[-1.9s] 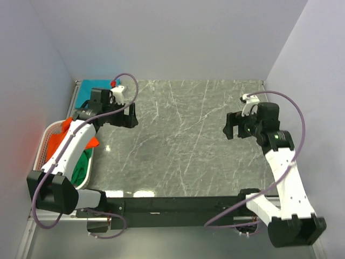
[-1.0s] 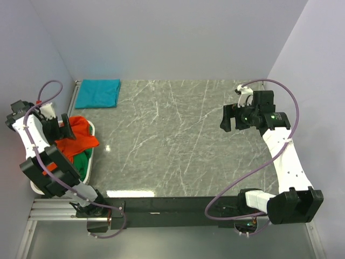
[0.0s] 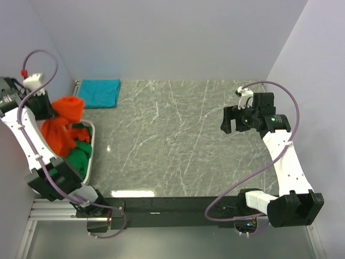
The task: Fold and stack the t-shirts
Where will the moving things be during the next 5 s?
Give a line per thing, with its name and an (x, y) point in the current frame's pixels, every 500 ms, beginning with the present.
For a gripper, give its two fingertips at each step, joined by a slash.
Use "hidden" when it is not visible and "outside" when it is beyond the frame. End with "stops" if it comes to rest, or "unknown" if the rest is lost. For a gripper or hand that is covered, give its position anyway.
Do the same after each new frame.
orange t-shirt: (61, 126) (137, 88) (183, 132) (186, 140) (186, 140) (180, 140) (174, 142) (174, 152) (175, 153) (175, 152) (170, 151)
robot's left gripper: (57, 114)/(57, 114) (132, 72)/(132, 72) (127, 91)/(138, 92) (136, 124)/(145, 131) (150, 136)/(158, 141) (151, 136)/(151, 136) (115, 135)/(115, 135) (112, 145)/(116, 147) (132, 137)/(139, 141) (129, 148)/(137, 149) (127, 156)/(128, 156)
robot's right gripper: (221, 127)/(238, 124) (224, 125)/(241, 122) (226, 129)/(243, 124) (215, 146)/(227, 141) (209, 156)/(219, 151) (219, 158)/(219, 158) (231, 153)/(231, 153) (231, 162)/(235, 159) (205, 157)/(209, 152) (183, 176)/(185, 167) (184, 170)/(184, 170)

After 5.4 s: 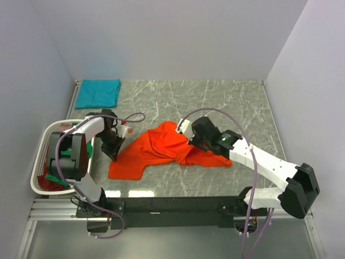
orange t-shirt: (165, 150) (163, 147) (164, 130) (177, 96) (175, 110) (175, 143) (173, 139) (167, 144) (167, 147) stops
robot's left gripper: (116, 161)/(116, 161) (105, 172)/(105, 172) (105, 153)/(105, 153) (95, 73)/(95, 73) (105, 115)/(105, 115) (118, 172)/(118, 172) (127, 148)/(127, 148) (120, 168)/(120, 170) (130, 146)/(133, 152) (156, 137)/(158, 147) (163, 142)/(165, 154)
robot's right gripper: (200, 141)/(200, 141) (207, 118)/(207, 118) (213, 86)/(213, 86) (246, 53)/(246, 53) (239, 102)/(239, 102) (221, 167)/(221, 167) (232, 138)/(232, 138) (186, 138)/(185, 136) (199, 130)/(203, 118) (196, 117)/(203, 110) (202, 105)/(211, 102)

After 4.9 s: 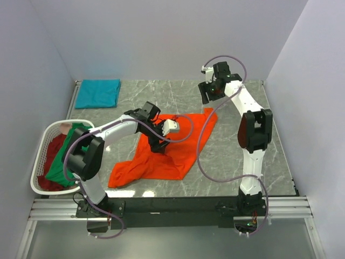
orange t-shirt: (167, 149) (167, 149) (166, 142) (166, 131) (180, 144) (181, 145) (181, 145) (179, 145) (175, 143) stops
robot's left gripper: (163, 141)/(165, 153) (163, 142)/(165, 154) (164, 143)/(164, 143) (156, 112)/(156, 112) (166, 157)/(169, 170) (159, 167)/(155, 179) (167, 170)/(163, 177) (160, 174)/(160, 174) (124, 142)/(124, 142) (119, 138)/(119, 138) (119, 139)/(119, 139)
robot's right gripper: (203, 104)/(212, 100) (202, 112)/(208, 110) (213, 109)/(213, 109) (233, 92)/(233, 92) (240, 123)/(240, 123) (243, 126)/(243, 126) (244, 130)/(244, 130) (246, 134)/(246, 134) (226, 151)/(237, 146) (228, 161)/(231, 150) (225, 170)/(226, 160)

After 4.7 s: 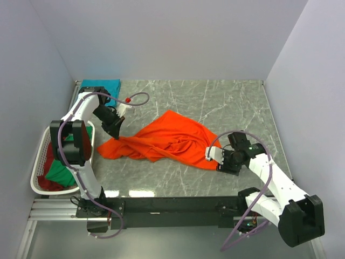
orange t-shirt: (172, 143) (172, 143) (173, 113) (174, 82) (178, 80) (187, 128) (193, 161) (184, 155) (185, 139) (186, 137) (186, 137)
robot's left gripper: (119, 139)/(119, 139) (119, 139)/(119, 139) (117, 118)/(117, 118) (99, 65)/(99, 65) (56, 39)/(56, 39) (43, 81)/(43, 81) (104, 108)/(104, 108) (133, 107)/(133, 107) (132, 83)/(140, 87) (131, 118)/(135, 120) (131, 156)/(133, 157)
robot's right gripper: (227, 172)/(228, 162) (225, 170)/(225, 161) (226, 142)/(226, 142) (247, 64)/(247, 64) (296, 41)/(296, 41) outside (258, 95)/(258, 95) (239, 104)/(239, 104) (239, 90)/(247, 83) (238, 117)/(246, 112) (242, 149)/(246, 146)

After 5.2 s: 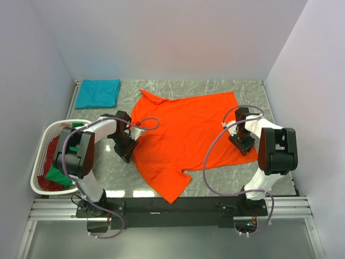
robot's left gripper: (127, 161)/(129, 162) (133, 147)/(136, 149) (136, 160)/(138, 161) (139, 119)/(144, 122) (152, 103)/(158, 103) (155, 104)/(161, 104) (157, 106)/(158, 106) (158, 95)/(162, 96) (159, 93)/(162, 94) (152, 99)/(152, 99) (150, 103)/(150, 103)
robot's right gripper: (244, 155)/(248, 152) (245, 148)/(249, 145) (243, 160)/(246, 158) (240, 144)/(245, 141) (237, 138)/(241, 137) (237, 140)/(241, 138) (237, 141)/(241, 140) (236, 147)/(240, 146) (236, 147)/(240, 146) (236, 149)/(240, 148) (237, 151)/(240, 149)

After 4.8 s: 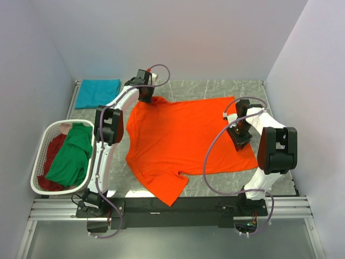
robot's left gripper: (150, 103)/(150, 103) (151, 97)/(153, 98) (153, 86)/(158, 87) (133, 120)/(136, 121) (127, 144)/(128, 144) (128, 138)/(129, 138) (133, 150)/(134, 151) (126, 157)/(127, 158) (132, 120)/(137, 123) (136, 86)/(144, 87) (137, 91)/(146, 91)
robot's right gripper: (237, 151)/(240, 149) (236, 151)/(239, 150) (236, 152)/(239, 150) (242, 155)/(244, 154) (241, 164)/(243, 163) (236, 158)/(239, 156) (242, 160)/(244, 159) (241, 174)/(243, 172) (238, 134)/(242, 132) (233, 99)/(238, 98) (232, 100)/(238, 100)

